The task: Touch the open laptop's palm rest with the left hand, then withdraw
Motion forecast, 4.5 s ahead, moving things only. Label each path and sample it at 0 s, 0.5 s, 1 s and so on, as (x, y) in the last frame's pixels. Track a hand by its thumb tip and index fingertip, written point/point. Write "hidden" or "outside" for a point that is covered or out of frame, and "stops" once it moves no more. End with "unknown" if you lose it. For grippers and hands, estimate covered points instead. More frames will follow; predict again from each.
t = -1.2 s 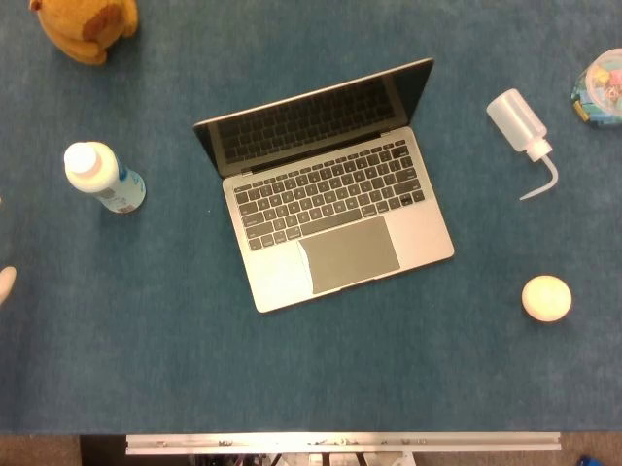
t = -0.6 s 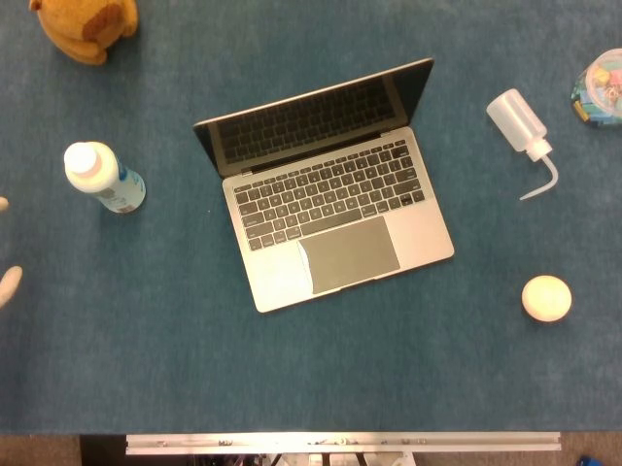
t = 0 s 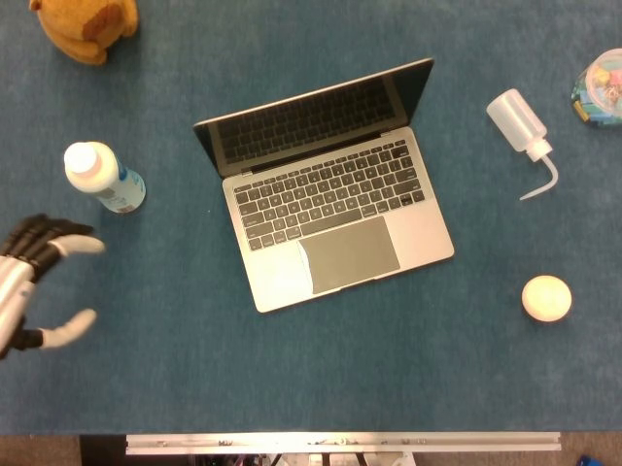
five-fingered robot hand: (92, 314)/(102, 248) (164, 352)/(197, 293) (210, 372)/(242, 306) (236, 378)/(262, 298) (254, 382)/(283, 299) (258, 379)/(289, 299) (260, 375)/(291, 296) (259, 374)/(291, 295) (257, 371)/(288, 289) (208, 331)/(225, 239)

